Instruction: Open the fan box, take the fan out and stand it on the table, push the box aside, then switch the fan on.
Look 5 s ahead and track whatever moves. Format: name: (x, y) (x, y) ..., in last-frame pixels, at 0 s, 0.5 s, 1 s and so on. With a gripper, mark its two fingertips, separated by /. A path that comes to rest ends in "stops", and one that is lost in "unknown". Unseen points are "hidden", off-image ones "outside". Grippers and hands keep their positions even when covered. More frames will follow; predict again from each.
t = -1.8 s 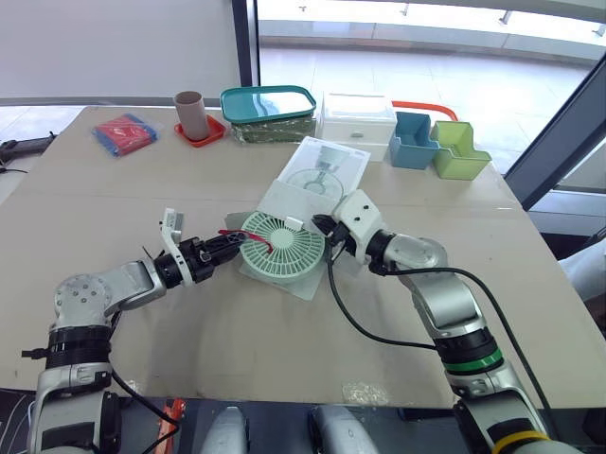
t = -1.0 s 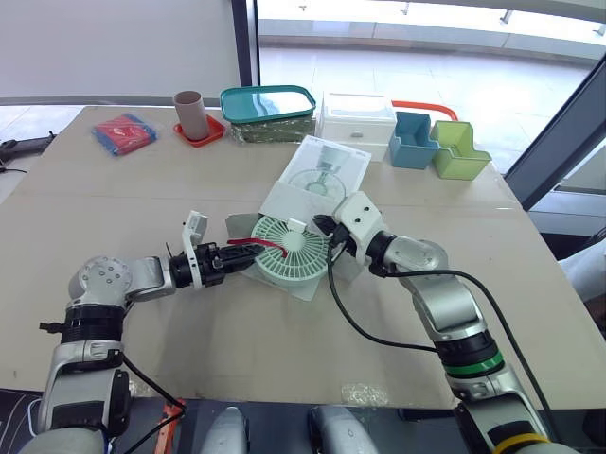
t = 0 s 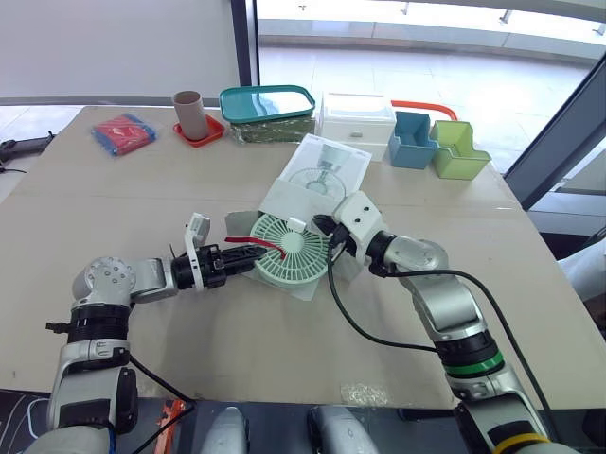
mint green desk fan: (298, 236) (290, 249) (281, 262) (276, 270) (276, 270) (277, 270) (277, 270) (277, 270) (278, 270) (282, 271) (284, 269)
left gripper: (267, 249)/(265, 253) (254, 260)/(253, 264) (241, 271)/(240, 275) (220, 274)/(220, 277) (202, 251)/(206, 274) (203, 235)/(209, 282) (226, 252)/(227, 294) (243, 265)/(244, 299) (259, 265)/(254, 300) (263, 265)/(258, 296) (260, 267)/(257, 288)
right gripper: (315, 216)/(312, 219) (315, 216)/(312, 220) (314, 216)/(311, 220) (313, 217)/(311, 220) (316, 216)/(315, 220) (326, 213)/(321, 222) (340, 230)/(330, 262) (347, 264)/(338, 318) (348, 254)/(337, 307) (345, 253)/(332, 305) (345, 253)/(332, 305)

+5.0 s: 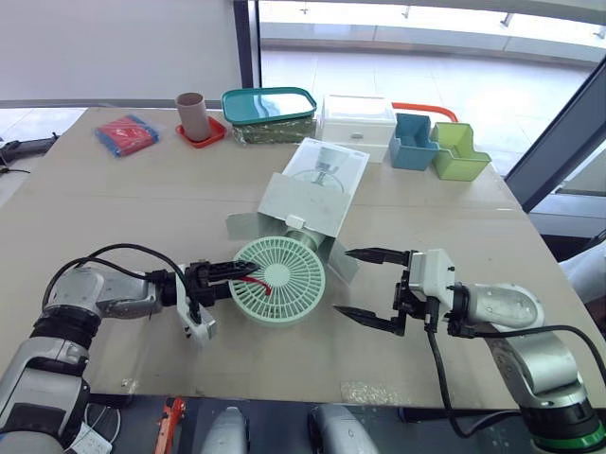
mint green desk fan: (284, 269) (277, 274) (263, 252) (245, 220) (211, 196) (150, 171) (149, 166) (161, 166) (174, 166) (176, 160) (175, 160)
left gripper: (260, 267)/(257, 288) (249, 271)/(245, 294) (230, 247)/(237, 279) (205, 221)/(233, 242) (164, 208)/(201, 216) (104, 183)/(143, 187) (103, 174)/(142, 177) (117, 168)/(154, 171) (131, 163)/(167, 165) (129, 169)/(173, 174) (134, 178)/(183, 186)
right gripper: (345, 253)/(332, 305) (345, 251)/(332, 302) (339, 249)/(327, 300) (334, 247)/(323, 297) (333, 243)/(319, 290) (326, 228)/(310, 274) (326, 229)/(310, 274) (328, 233)/(312, 278) stops

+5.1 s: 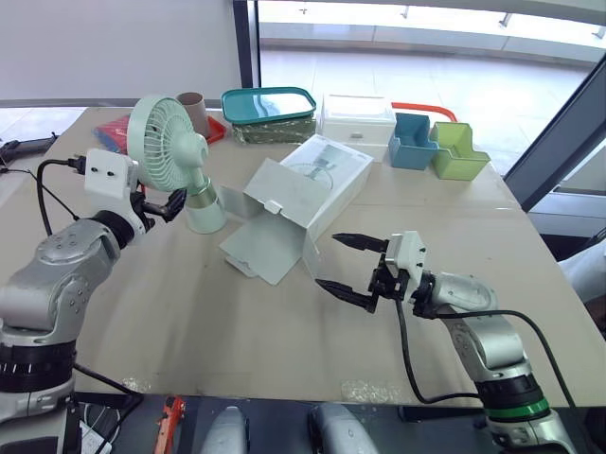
white cardboard fan box: (305, 197) (305, 197) (305, 197) (305, 197) (305, 197) (292, 202) (278, 214) (340, 220) (422, 236) (437, 236) (452, 237)
left gripper: (135, 180)/(185, 188) (116, 184)/(168, 207) (222, 262)/(242, 300) (233, 268)/(251, 306) (242, 262)/(261, 300) (245, 260)/(265, 297) (247, 259)/(268, 295) (255, 257)/(276, 293) (259, 261)/(277, 299) (273, 279)/(285, 323) (285, 295)/(291, 345)
right gripper: (331, 236)/(314, 280) (332, 239)/(313, 281) (319, 240)/(294, 275) (318, 232)/(290, 257) (310, 229)/(291, 239) (308, 233)/(303, 237) (330, 231)/(325, 235) (392, 240)/(387, 245) (474, 265)/(469, 270) (488, 266)/(483, 270) (506, 266)/(501, 270)

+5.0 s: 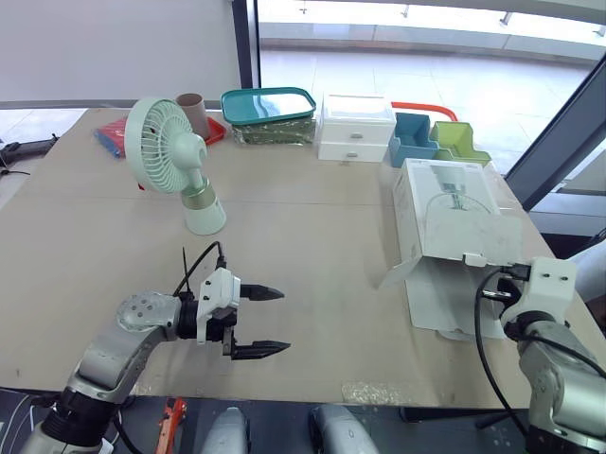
left gripper: (285, 295)/(291, 345) (288, 288)/(294, 337) (284, 284)/(293, 330) (273, 271)/(285, 314) (240, 250)/(266, 280) (198, 232)/(235, 252) (150, 203)/(195, 214) (119, 179)/(168, 183) (123, 171)/(170, 173) (133, 170)/(178, 173) (137, 168)/(177, 168)
right gripper: (506, 266)/(501, 270) (497, 273)/(478, 286) (521, 310)/(471, 322) (432, 308)/(411, 353) (347, 265)/(330, 311) (334, 245)/(315, 285) (332, 242)/(313, 283) (332, 242)/(313, 281) (334, 244)/(315, 283) stops

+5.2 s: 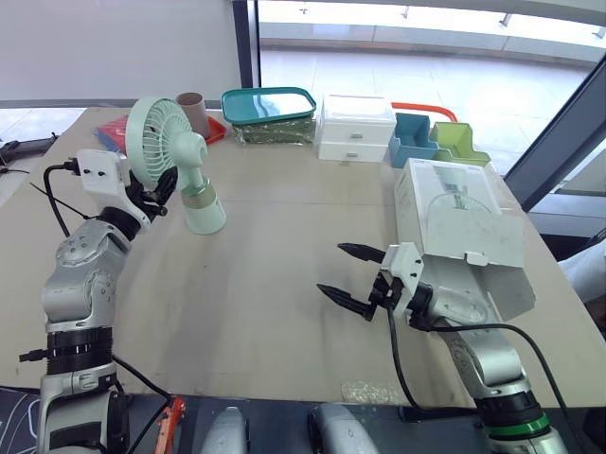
mint green desk fan: (174, 161) (174, 161) (173, 160) (219, 170) (257, 183) (280, 198) stops
left gripper: (138, 167)/(176, 166) (138, 166)/(176, 166) (137, 166)/(174, 165) (181, 173)/(217, 176) (219, 184)/(254, 190) (244, 197)/(277, 204) stops
right gripper: (337, 245)/(316, 285) (337, 244)/(316, 284) (337, 245)/(316, 284) (334, 226)/(309, 263) (327, 211)/(301, 242) (317, 203)/(294, 223) (311, 204)/(289, 221) (307, 205)/(287, 219) (305, 208)/(286, 220) stops

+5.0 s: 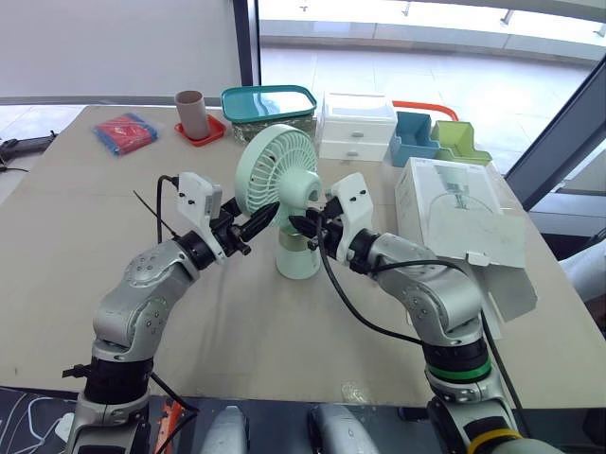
mint green desk fan: (282, 197) (282, 197) (283, 197) (289, 210) (294, 224) (288, 254) (270, 268) (264, 265) stops
left gripper: (246, 196)/(279, 202) (245, 191)/(284, 205) (241, 184)/(276, 209) (234, 201)/(262, 229) (228, 218)/(247, 249) (222, 238)/(239, 273) (248, 284)/(251, 291) (259, 302)/(259, 305) (268, 303)/(269, 306) (271, 302)/(272, 305) (273, 301)/(274, 305)
right gripper: (301, 208)/(288, 217) (302, 209)/(289, 218) (303, 209)/(290, 219) (306, 222)/(295, 232) (310, 236)/(301, 246) (303, 262)/(296, 277) (283, 273)/(278, 288) stops

